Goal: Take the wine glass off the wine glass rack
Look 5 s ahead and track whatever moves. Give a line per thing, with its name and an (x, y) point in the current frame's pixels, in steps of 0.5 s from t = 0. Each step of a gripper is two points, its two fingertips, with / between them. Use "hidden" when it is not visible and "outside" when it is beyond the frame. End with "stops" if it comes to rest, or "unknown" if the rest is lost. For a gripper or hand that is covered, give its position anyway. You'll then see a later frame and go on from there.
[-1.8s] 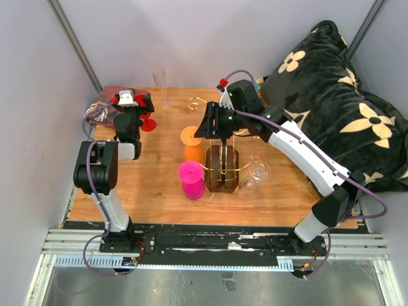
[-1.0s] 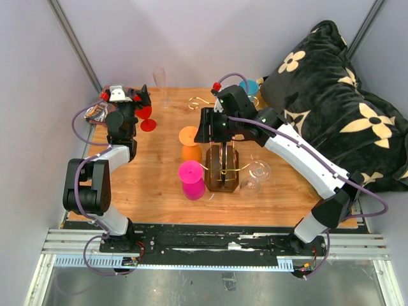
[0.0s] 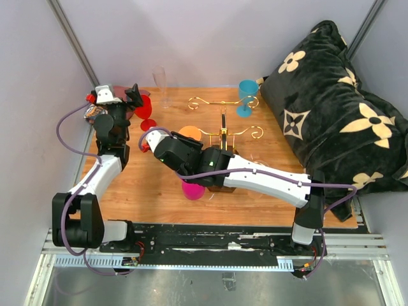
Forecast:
orange wine glass: (191, 145) (192, 144) (193, 143) (192, 142) (191, 137) (197, 136) (190, 146) (164, 151) (159, 185) (187, 199) (208, 185)
pink wine glass: (192, 180) (192, 180) (192, 180) (191, 180) (189, 179) (187, 177) (190, 178) (190, 177) (188, 176) (188, 175) (187, 173)
robot's left gripper: (111, 87)/(135, 83) (108, 88)/(132, 84) (107, 89)/(132, 84) (105, 90)/(129, 85) (107, 92)/(131, 87) (107, 94)/(131, 88) (101, 101)/(123, 92) (82, 104)/(102, 88) (77, 113)/(92, 94) (85, 112)/(100, 94) (87, 111)/(102, 94)
robot's right gripper: (187, 145)/(191, 138) (189, 142)/(190, 140) (193, 136)/(194, 136) (189, 135)/(189, 134) (188, 128)/(188, 127) (197, 127)/(198, 127) (189, 140)/(189, 139) (164, 140)/(164, 139) (163, 169)/(163, 169) (213, 174)/(214, 174) (230, 167)/(231, 167)

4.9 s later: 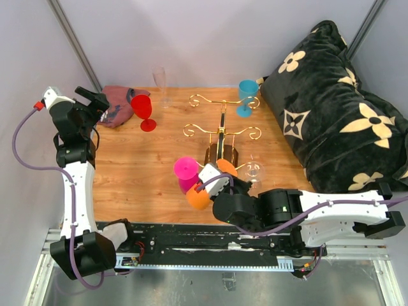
orange wine glass: (208, 188) (209, 176) (205, 156) (197, 140) (187, 155) (185, 183) (199, 198) (207, 197) (210, 192) (217, 188) (224, 186)
pink wine glass: (187, 175) (187, 166) (185, 146) (182, 125) stops
clear wine glass: (252, 178) (250, 171) (242, 156) (233, 143) (233, 143) (231, 143) (228, 144) (231, 144) (235, 144) (231, 144) (230, 144)
gold wire glass rack with wooden base: (222, 147) (223, 138) (224, 124) (223, 114) stops
robot's left gripper: (87, 111)/(102, 94) (89, 111)/(104, 94) (90, 112)/(105, 95) (90, 112)/(105, 95) (90, 112)/(105, 95) (91, 113)/(106, 97) (92, 113)/(107, 97) stops
robot's right gripper: (225, 173)/(226, 172) (230, 159)/(231, 159) (225, 139)/(226, 138) (214, 124)/(214, 124) (205, 132)/(205, 131) (205, 159)/(205, 158) (227, 189)/(227, 189) (229, 196)/(229, 196) (226, 195)/(227, 195) (228, 193)/(228, 193) (231, 190)/(232, 191)

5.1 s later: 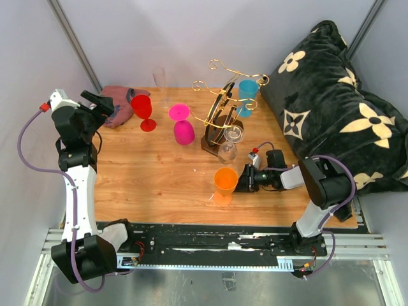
pink wine glass: (182, 124) (182, 124) (182, 124) (182, 124) (182, 124) (183, 121) (184, 117) (184, 111) (189, 109) (192, 120) (196, 130)
robot's left gripper: (94, 113)/(110, 98) (103, 111)/(119, 98) (152, 117)/(168, 116) (160, 120)/(177, 136) (172, 112)/(182, 128) (181, 113)/(181, 114) (178, 110)/(178, 110) (181, 103)/(181, 103) (186, 99)/(186, 99) (181, 111)/(181, 111) (174, 116)/(174, 116)
robot's right gripper: (231, 189)/(233, 190) (250, 182)/(255, 183) (264, 171)/(270, 171) (262, 172)/(269, 173) stops

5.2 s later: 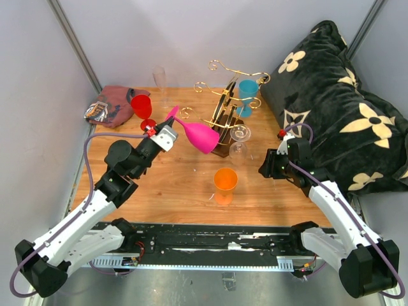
pink wine glass: (197, 133) (185, 149) (186, 163) (176, 155) (161, 149) (156, 148) (153, 150) (149, 150) (145, 149) (140, 151) (138, 152)
robot's left gripper: (174, 118)/(174, 118) (159, 132)/(159, 132) (165, 157)/(166, 157) (161, 164)/(161, 164) (151, 163)/(151, 163) (148, 162)/(148, 162) (146, 166)/(146, 166) (138, 163)/(138, 162) (138, 166)/(139, 161) (134, 168)/(135, 162) (125, 168)/(128, 160)
robot's right gripper: (260, 170)/(268, 170) (260, 169)/(268, 169) (260, 169)/(268, 169) (261, 156)/(271, 154) (266, 158)/(276, 156) (266, 158)/(276, 156) (265, 158)/(276, 156) (265, 159)/(276, 157) (264, 159)/(275, 157) (264, 159)/(275, 157) (262, 151)/(270, 148)

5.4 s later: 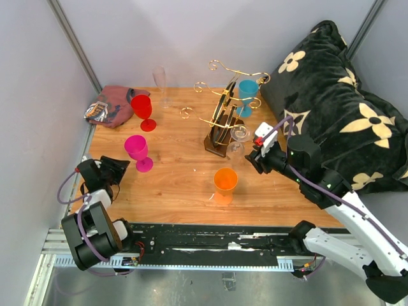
clear wine glass: (237, 143) (238, 144) (237, 144) (235, 145) (241, 142) (245, 143) (245, 146) (245, 150) (243, 148) (238, 147) (226, 152)
robot's right gripper: (246, 155)/(253, 146) (239, 151)/(244, 141) (238, 140)/(241, 133) (240, 135)/(242, 132) (251, 131)/(252, 129) (253, 134)/(254, 132) (255, 131)/(256, 129) (256, 129)/(257, 129) (258, 125)/(259, 124) (251, 121)/(252, 120) (235, 129)/(236, 128)

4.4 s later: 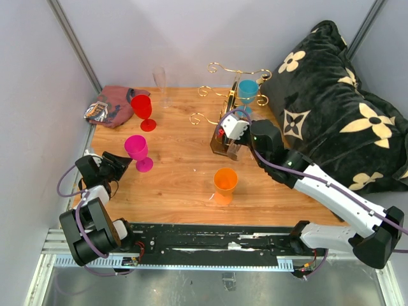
clear wine glass: (240, 146) (229, 151) (207, 154) (192, 156) (179, 163) (179, 160) (173, 165) (172, 171) (176, 178) (183, 178) (182, 172)
robot's left gripper: (127, 166)/(131, 159) (127, 165)/(131, 158) (125, 161)/(129, 154) (125, 159)/(129, 152) (113, 144)/(119, 138) (119, 138)/(123, 135) (132, 132)/(136, 131) (134, 132)/(139, 132) (134, 133)/(139, 132) (138, 134)/(143, 133) (155, 136)/(161, 140)
robot's right gripper: (253, 121)/(253, 120) (238, 128)/(239, 127) (211, 139)/(211, 138) (196, 144)/(197, 143) (185, 139)/(185, 139) (197, 130)/(197, 130) (190, 140)/(191, 139) (191, 145)/(191, 145) (188, 151)/(189, 150) (188, 152)/(188, 152) (187, 140)/(187, 139)

